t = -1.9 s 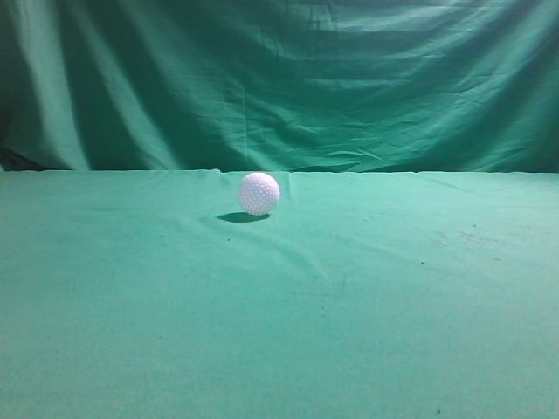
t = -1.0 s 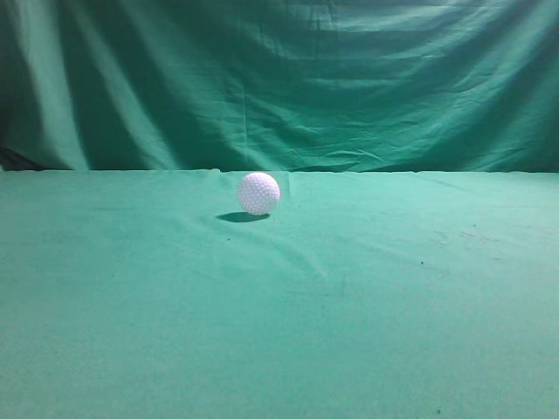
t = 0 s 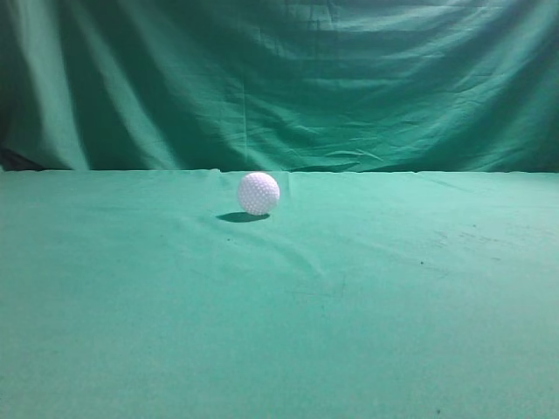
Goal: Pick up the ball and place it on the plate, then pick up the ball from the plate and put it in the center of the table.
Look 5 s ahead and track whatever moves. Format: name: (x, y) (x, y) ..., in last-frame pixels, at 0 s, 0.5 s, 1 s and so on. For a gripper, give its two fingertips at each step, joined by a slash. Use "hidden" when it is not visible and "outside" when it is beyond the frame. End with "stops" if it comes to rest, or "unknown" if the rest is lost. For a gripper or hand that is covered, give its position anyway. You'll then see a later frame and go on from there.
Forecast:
white dimpled ball: (259, 194) (259, 194) (259, 194) (259, 194) (259, 194) (258, 194) (249, 192) (236, 115) (105, 27) hidden hidden
left gripper: outside outside outside outside (227, 152)/(254, 156) (222, 183)/(277, 191) (229, 202)/(264, 208) (219, 133)/(253, 133) (85, 45)/(125, 43) outside outside

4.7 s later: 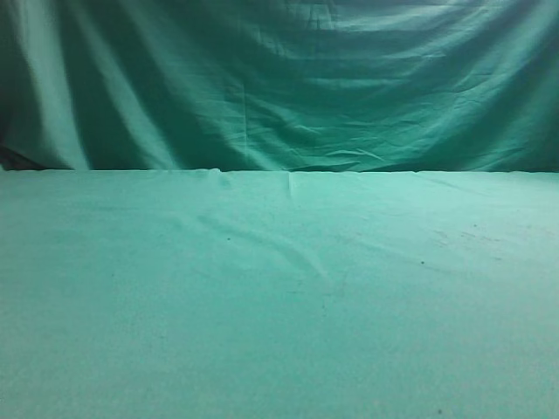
white dimpled ball: hidden hidden hidden hidden hidden hidden hidden hidden hidden (219, 264) (355, 260)

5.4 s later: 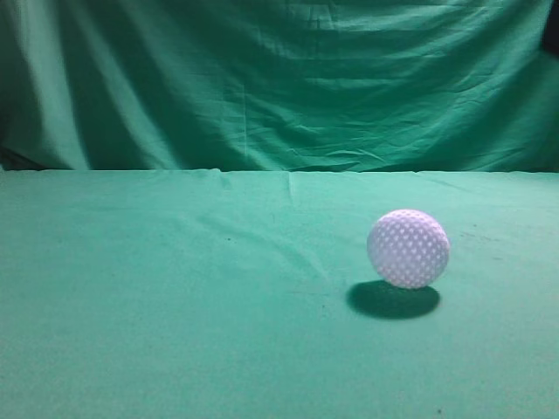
white dimpled ball: (408, 249) (413, 234) (419, 235) (416, 234) (404, 175) (390, 102) (384, 57) (403, 102) (345, 137) (277, 168) (250, 190)
right gripper: outside (425, 132)/(468, 135) (390, 191)/(479, 187) (374, 237)/(470, 227) (365, 189)/(445, 182) (356, 118)/(419, 116) (354, 75)/(403, 76) (374, 119)/(420, 118) (318, 153)/(362, 151) (251, 183)/(293, 181) (223, 199)/(269, 195)

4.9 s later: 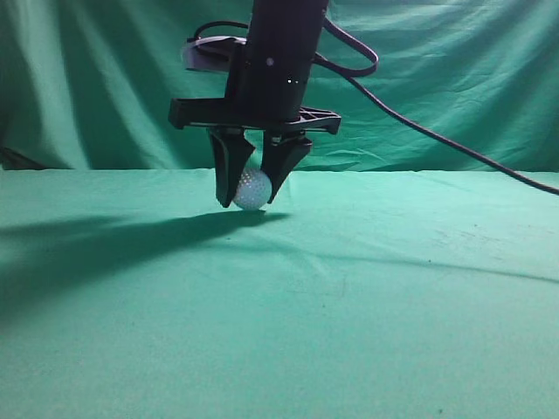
right gripper: (225, 205)/(267, 202) (211, 168)/(275, 163) outside outside outside outside outside outside outside outside outside

